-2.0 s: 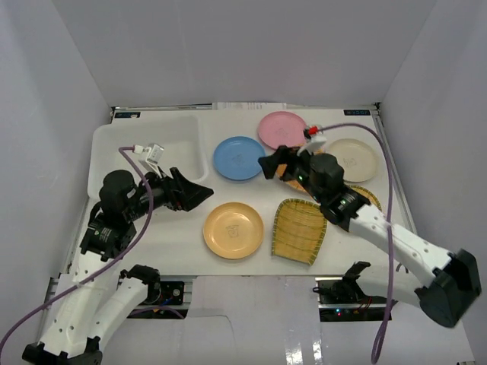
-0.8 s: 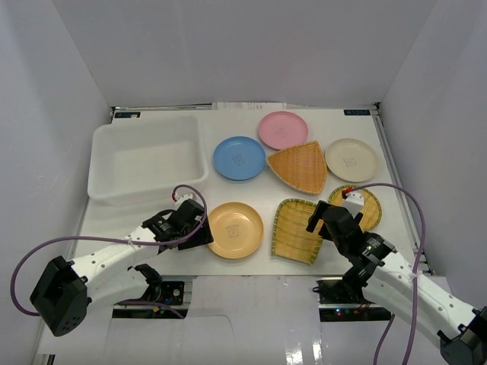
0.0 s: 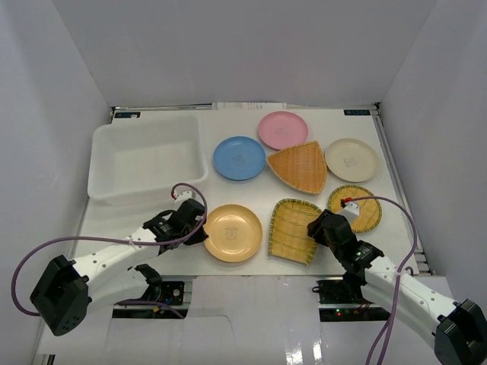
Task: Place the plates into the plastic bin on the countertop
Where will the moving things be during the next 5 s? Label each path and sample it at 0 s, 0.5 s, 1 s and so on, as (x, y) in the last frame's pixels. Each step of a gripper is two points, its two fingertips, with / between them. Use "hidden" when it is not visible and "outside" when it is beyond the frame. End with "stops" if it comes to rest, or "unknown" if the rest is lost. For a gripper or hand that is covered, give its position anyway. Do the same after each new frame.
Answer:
yellow plastic plate: (232, 233) (235, 180) (186, 148) (170, 157) (165, 166) stops
scoop-shaped green-rimmed woven plate: (294, 231) (292, 231) (283, 224) (255, 187) (210, 146) (171, 142) (166, 160) stops
robot's left gripper: (205, 235)/(205, 235) (207, 193)/(207, 193) (147, 153)/(147, 153) (145, 168)/(146, 168) (136, 159)/(151, 147) (148, 112)/(165, 104) (160, 115)/(176, 109) (183, 131)/(196, 125) (240, 189)/(255, 182) (235, 188)/(249, 174) (229, 179)/(236, 170)
robot's right gripper: (309, 225)/(317, 229) (311, 223)/(312, 223) (302, 209)/(303, 209) (271, 169)/(271, 169) (224, 125)/(225, 125) (182, 121)/(182, 121) (168, 143)/(178, 142) (184, 135)/(200, 132) (315, 168)/(320, 171) (314, 176)/(326, 182) (310, 183)/(323, 189)

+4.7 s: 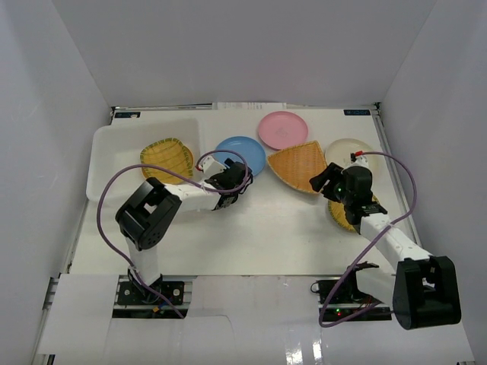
blue plate: (239, 158) (244, 161) (249, 158) (251, 132) (220, 126) (166, 149) (164, 165) (165, 164) (166, 164) (166, 164) hidden
fan-shaped orange wicker plate: (301, 167) (301, 167) (302, 166) (305, 165) (302, 167) (300, 166) (292, 162) (252, 143) (179, 128) (158, 158) (160, 158)
robot's left gripper: (231, 187)/(243, 173) (230, 174)/(230, 174) (228, 179)/(228, 179) (235, 138)/(235, 138) (162, 126)/(162, 126) (141, 179)/(141, 179) (133, 181)/(148, 162) (155, 141)/(171, 132) (180, 115)/(196, 129) (190, 163)/(206, 169) (188, 155)/(206, 159)
robot's right gripper: (311, 180)/(324, 186) (313, 181)/(326, 188) (315, 178)/(327, 185) (319, 175)/(331, 183) (309, 181)/(320, 189) (302, 184)/(310, 193) (303, 188)/(303, 188) (281, 170)/(282, 170) (180, 143)/(180, 143) (168, 166)/(176, 166) (196, 151)/(215, 151)

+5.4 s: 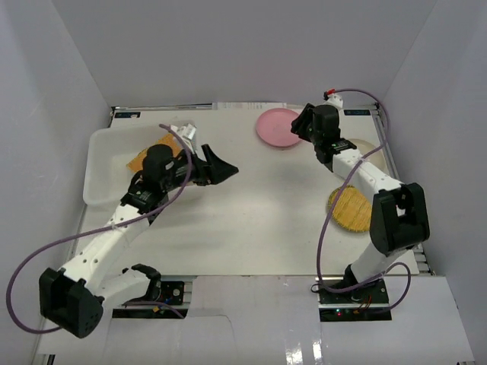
pink plate: (281, 127) (281, 127) (290, 114) (302, 118) (311, 118) (299, 102) (255, 100) (185, 123) (170, 151) (158, 160) (157, 160)
round woven bamboo plate: (355, 208) (355, 208) (355, 208) (356, 209) (349, 212) (265, 167) (177, 138) (157, 161) (158, 161) (158, 161) hidden
robot's left gripper: (223, 169)/(237, 169) (259, 209)/(277, 211) (282, 212)/(299, 215) (318, 209)/(333, 211) (327, 209)/(327, 209) (250, 199)/(250, 199) (159, 148)/(159, 148) (140, 179)/(151, 163) (108, 163)/(122, 142) (157, 153)/(175, 143) (219, 191)/(227, 203)
robot's right gripper: (292, 123)/(302, 127) (299, 131)/(312, 136) (312, 123)/(312, 123) (350, 106)/(350, 106) (342, 125)/(342, 125) (343, 110)/(343, 110) (286, 101)/(286, 101) (202, 113)/(202, 113) (197, 141)/(197, 141) (177, 144)/(195, 140) (352, 158)/(367, 173)

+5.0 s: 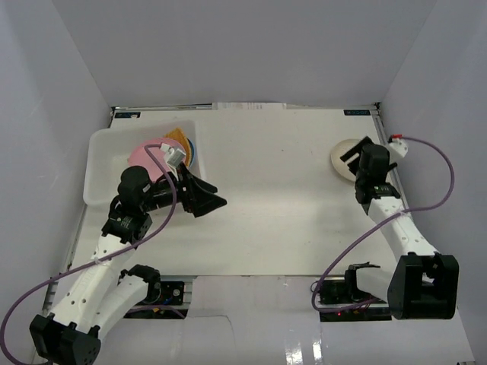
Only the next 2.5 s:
cream plate: (358, 160) (311, 139) (264, 118) (202, 111) (183, 130) (165, 148)
robot's left gripper: (217, 188)/(226, 200) (223, 203)/(230, 219) (214, 194)/(228, 207) (161, 153)/(183, 161) (163, 158)/(186, 161) (163, 149)/(187, 150)
robot's right gripper: (349, 151)/(365, 165) (368, 173)/(377, 188) (348, 159)/(349, 159) (220, 113)/(220, 113) (176, 148)/(188, 147) (187, 138)/(208, 135)

